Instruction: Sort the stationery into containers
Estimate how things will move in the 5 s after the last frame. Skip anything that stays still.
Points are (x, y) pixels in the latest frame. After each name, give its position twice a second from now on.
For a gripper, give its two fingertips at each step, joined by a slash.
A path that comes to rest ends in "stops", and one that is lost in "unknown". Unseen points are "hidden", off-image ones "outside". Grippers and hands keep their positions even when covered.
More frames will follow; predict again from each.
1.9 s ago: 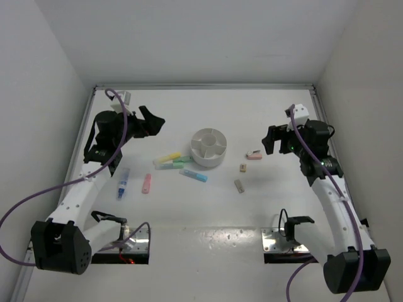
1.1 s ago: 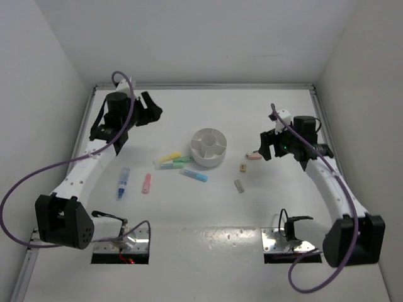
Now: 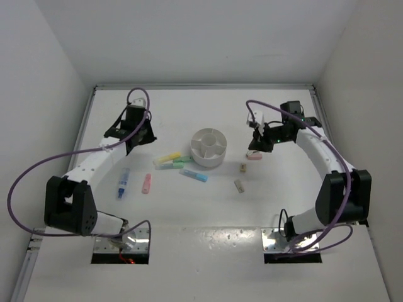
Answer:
yellow highlighter: (167, 158) (167, 158) (167, 158) (167, 158) (167, 158) (167, 158) (167, 158) (167, 155) (169, 132) (192, 117) hidden
robot's left gripper: (153, 137)/(154, 137) (164, 142)/(173, 146) (165, 145)/(173, 150) (170, 152)/(177, 158) (171, 155)/(178, 160) (165, 152)/(174, 157) (166, 153)/(174, 158) (166, 152)/(170, 155) (166, 142)/(170, 144) (188, 104)/(193, 105) (205, 115)/(210, 113)
robot's right gripper: (248, 149)/(249, 147) (245, 152)/(246, 147) (245, 158)/(246, 152) (246, 159)/(246, 153) (246, 161)/(246, 155) (246, 161)/(246, 155) (246, 161)/(246, 155) (246, 161)/(246, 155) (246, 160)/(246, 159) (244, 154)/(244, 154) (243, 153)/(243, 153)

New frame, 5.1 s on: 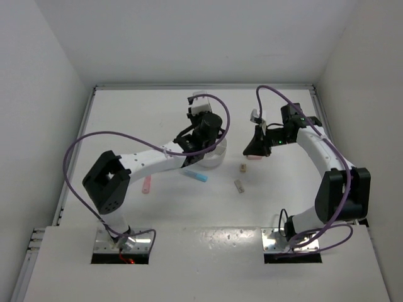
robot's left gripper: (200, 111)/(206, 110) (197, 111)/(202, 110) (196, 114)/(200, 113) (195, 119)/(200, 118) (194, 123)/(200, 122) (189, 124)/(201, 121) (160, 128)/(172, 121) (133, 131)/(133, 131) (103, 152)/(115, 138) (99, 153)/(112, 137) (100, 152)/(112, 136)
robot's right gripper: (243, 153)/(243, 153) (243, 153)/(243, 153) (244, 153)/(244, 153) (244, 154)/(244, 154) (245, 154)/(245, 154) (246, 155)/(246, 154) (243, 159)/(244, 150) (198, 145)/(198, 132) (162, 177)/(160, 164) (164, 174)/(162, 160) (164, 173)/(163, 161)

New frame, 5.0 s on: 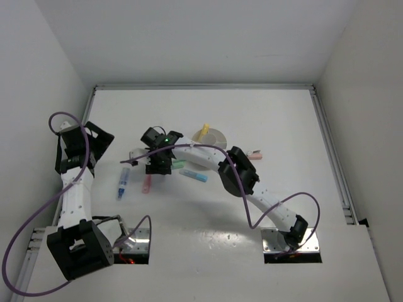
green highlighter with translucent grey barrel: (169, 167) (172, 170) (174, 172) (169, 165) hidden hidden hidden hidden hidden (201, 136) (201, 135)
robot's left gripper: (100, 152)/(112, 136) (100, 152)/(112, 136) (100, 152)/(112, 136) (100, 152)/(113, 136) (101, 152)/(113, 135) (102, 151)/(114, 135) (103, 151)/(115, 135) (103, 151)/(115, 135) (103, 150)/(115, 134) (109, 147)/(118, 136) (144, 137)/(151, 134)
robot's right gripper: (164, 173)/(163, 161) (166, 174)/(165, 167) (170, 178)/(169, 174) (163, 168)/(163, 164) (169, 115)/(173, 111) (190, 111)/(195, 109) (194, 116)/(198, 115) (197, 121)/(201, 120) (194, 120)/(201, 119) (199, 112)/(201, 112) (211, 135)/(224, 117)

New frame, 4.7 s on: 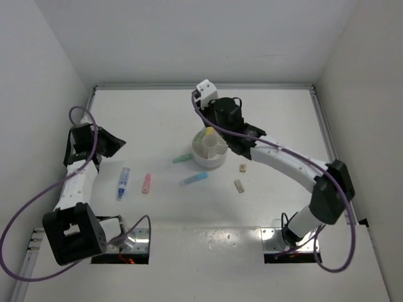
blue highlighter: (193, 179) (193, 179) (193, 179) (193, 179) (193, 179) (193, 179) (193, 179) (193, 179) (193, 179) (194, 177) (193, 170)
robot's left gripper: (124, 142)/(125, 142) (147, 132)/(163, 127) (165, 145)/(173, 145) (171, 148)/(184, 156) (178, 153)/(187, 162) (179, 153)/(187, 161) (176, 142)/(184, 149) (189, 165)/(197, 177) (190, 172)/(197, 184) (191, 176)/(196, 183) (192, 175)/(195, 179)
robot's right gripper: (200, 107)/(203, 105) (229, 140)/(230, 139) (232, 153)/(238, 145) (231, 157)/(238, 145) (230, 159)/(237, 146) (231, 159)/(237, 146) stops

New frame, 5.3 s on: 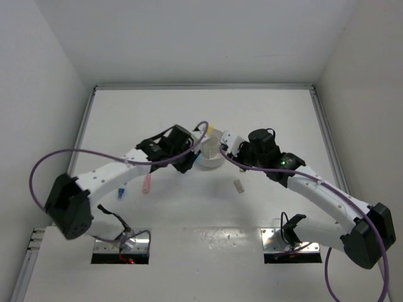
blue highlighter: (190, 162) (190, 116) (199, 119) (202, 120) (201, 121) (199, 125) (198, 128) stops
robot's left gripper: (187, 163)/(191, 166) (189, 119)/(194, 120) (199, 119)/(204, 119) (203, 122)/(208, 122) (201, 121)/(205, 121) (199, 124)/(203, 124) (197, 128)/(202, 128) (197, 130)/(202, 131) (194, 132)/(204, 133) (193, 125)/(204, 127) (191, 112)/(191, 112)

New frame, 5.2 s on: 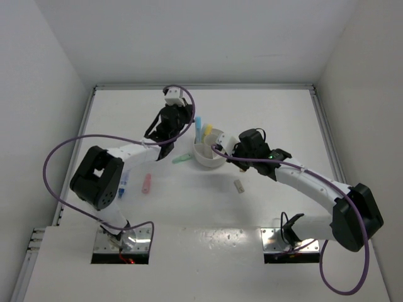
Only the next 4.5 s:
yellow highlighter: (205, 134) (205, 135) (205, 135) (203, 137) (202, 139) (202, 141) (203, 144) (207, 153) (217, 154) (222, 150)
green highlighter with translucent grey barrel: (202, 133) (202, 134) (202, 135) (200, 136) (199, 139) (200, 142) (200, 146) hidden (222, 154) (225, 147)
blue highlighter: (198, 130) (198, 131) (198, 133) (197, 135) (196, 139) (196, 143) (199, 148) (211, 155) (225, 151) (228, 144)
robot's left gripper: (192, 105)/(192, 105) (197, 108)/(198, 108) (200, 112)/(200, 112) (200, 117)/(200, 117) (200, 117)/(200, 117) (195, 118)/(195, 118) (198, 128)/(199, 128) (194, 130)/(201, 130) (168, 122)/(168, 122) (143, 135)/(164, 133)
robot's right gripper: (234, 160)/(234, 159) (234, 160)/(234, 160) (234, 160)/(234, 160) (234, 160)/(234, 160) (233, 160)/(234, 160) (233, 160)/(234, 160) (233, 160)/(234, 160) (233, 161)/(234, 158) (253, 140)/(253, 140) (260, 146)/(269, 138)

